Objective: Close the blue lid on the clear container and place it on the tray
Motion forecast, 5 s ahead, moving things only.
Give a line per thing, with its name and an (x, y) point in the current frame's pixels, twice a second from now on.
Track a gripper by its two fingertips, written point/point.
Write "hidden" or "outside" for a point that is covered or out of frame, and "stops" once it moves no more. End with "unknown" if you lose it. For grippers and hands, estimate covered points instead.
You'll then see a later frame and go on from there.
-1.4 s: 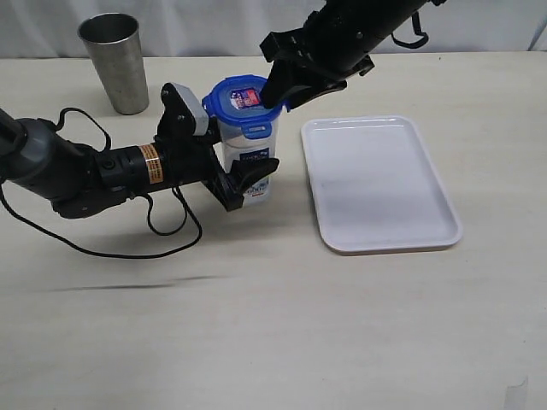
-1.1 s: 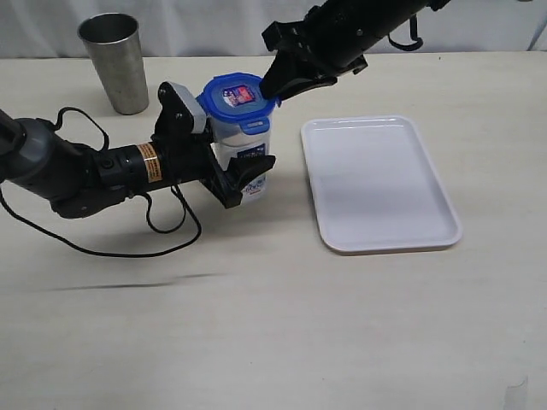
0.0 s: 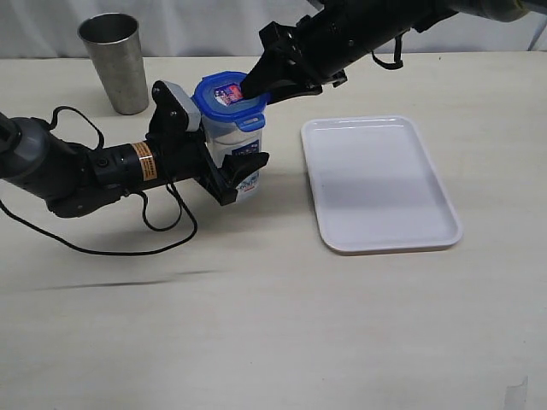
clear container with blue lid: (234, 137) (238, 145) (243, 154) (245, 160) (245, 161) (240, 158) (233, 152) (236, 153) (247, 165) (249, 172) (247, 174)
left gripper: (268, 156)/(244, 120) (271, 168)/(253, 128) (274, 180)/(262, 137) (275, 188)/(267, 143) (275, 189)/(267, 143) (273, 184)/(262, 140) (266, 170)/(251, 130) (270, 179)/(258, 136) (273, 204)/(268, 150) (272, 213)/(270, 155) (270, 214)/(268, 156)
right gripper: (246, 97)/(242, 88) (250, 86)/(245, 77) (255, 76)/(247, 66) (259, 82)/(248, 70) (277, 166)/(265, 161) (285, 179)/(273, 178) (285, 181)/(271, 181) (254, 180)/(242, 177) (272, 144)/(260, 138) (275, 165)/(263, 160) (271, 170)/(257, 164)

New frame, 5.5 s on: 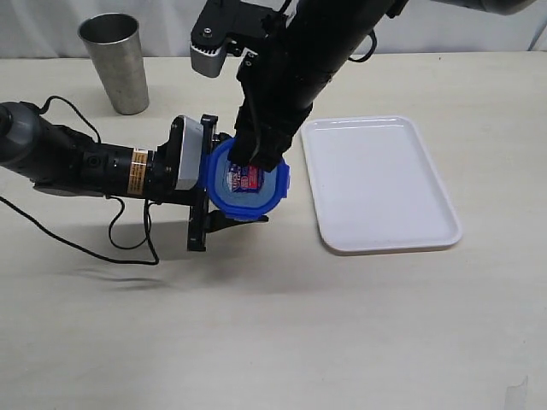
clear container with blue lid: (246, 179) (245, 180) (248, 163) (248, 163) (246, 163) (238, 157) (229, 150) (229, 150) (232, 159) stops
left gripper: (268, 219)/(268, 159) (268, 219)/(268, 159) (273, 202)/(268, 147) (273, 202)/(268, 147) (273, 201)/(268, 146) (266, 195)/(261, 142) (256, 187)/(253, 137) (256, 187)/(252, 137) (251, 196)/(250, 145) (245, 202)/(248, 151) (247, 199)/(248, 148)
right gripper: (266, 171)/(251, 166) (255, 173)/(239, 169) (227, 97)/(215, 85) (274, 136)/(267, 126) (267, 150)/(261, 140) (270, 147)/(264, 136) (278, 135)/(272, 126) (259, 126)/(254, 117) (274, 138)/(268, 129) (280, 153)/(273, 143) (269, 123)/(263, 114)

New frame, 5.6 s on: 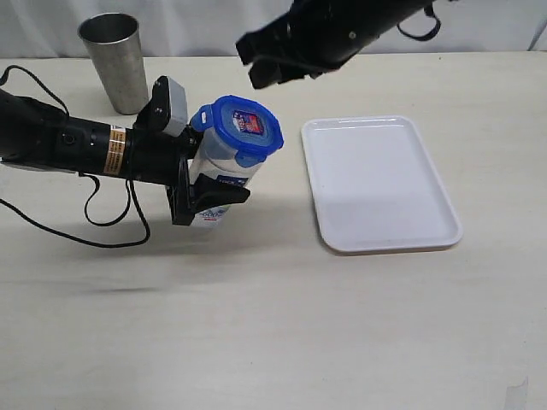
clear container with blue lid: (230, 160) (229, 161) (227, 165) (224, 168) (224, 168) (225, 168) (229, 161) (234, 154) (237, 150) stops
left gripper: (250, 194)/(249, 144) (249, 194)/(248, 145) (246, 196)/(247, 146) (245, 197)/(245, 148) (245, 198)/(246, 148) (245, 198)/(246, 149) (249, 192)/(248, 142) (253, 186)/(251, 136) stops
right gripper: (256, 88)/(250, 78) (221, 100)/(213, 91) (214, 134)/(205, 131) (225, 136)/(216, 132) (227, 138)/(218, 133) (230, 139)/(220, 134) (280, 116)/(279, 105) (331, 93)/(338, 76) (391, 90)/(403, 69) outside outside

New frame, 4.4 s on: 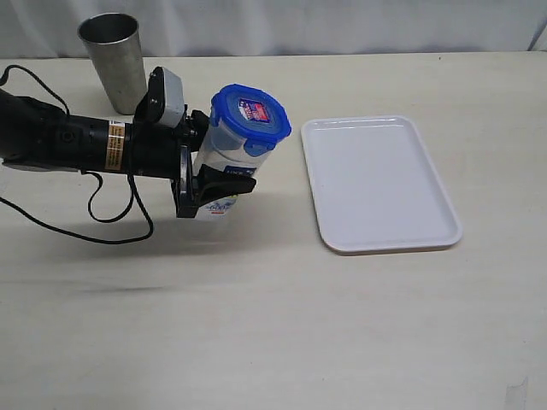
clear container with blue lid: (237, 150) (237, 150) (237, 150) (237, 150) (237, 150) (237, 150) (237, 150) (237, 150) (259, 138) (296, 118) (340, 102)
left gripper: (256, 183)/(252, 132) (256, 183)/(252, 132) (256, 183)/(252, 132) (256, 183)/(252, 132) (256, 183)/(252, 132) (256, 183)/(252, 132) (256, 183)/(252, 132) (256, 183)/(252, 132) (278, 170)/(271, 121) (315, 150)/(303, 103) (344, 138)/(344, 84)

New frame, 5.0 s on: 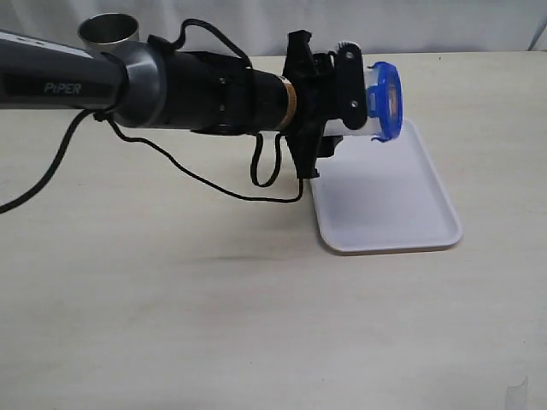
clear container with blue lid: (340, 102) (329, 98) (344, 97) (397, 116) (388, 128) (384, 135) (384, 138) (384, 142) (382, 144) (380, 146) (379, 147)
left gripper: (344, 138)/(344, 84) (324, 131)/(354, 75) (344, 130)/(369, 79) (404, 151)/(391, 98) (414, 151)/(391, 111) (417, 153)/(391, 118) (415, 156)/(391, 121) (413, 160)/(391, 123) (412, 162)/(389, 122) (412, 164)/(387, 120) (402, 178)/(375, 127)

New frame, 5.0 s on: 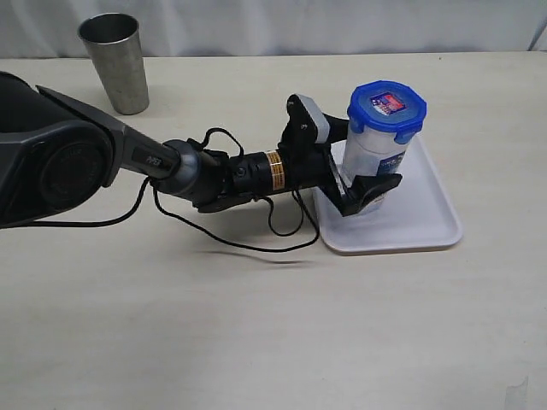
left gripper: (402, 178)/(375, 127) (375, 189)/(356, 135) (345, 177)/(324, 130) (328, 166)/(310, 116) (292, 119)/(276, 89) (228, 67)/(215, 57) (106, 36)/(99, 24) outside outside outside outside

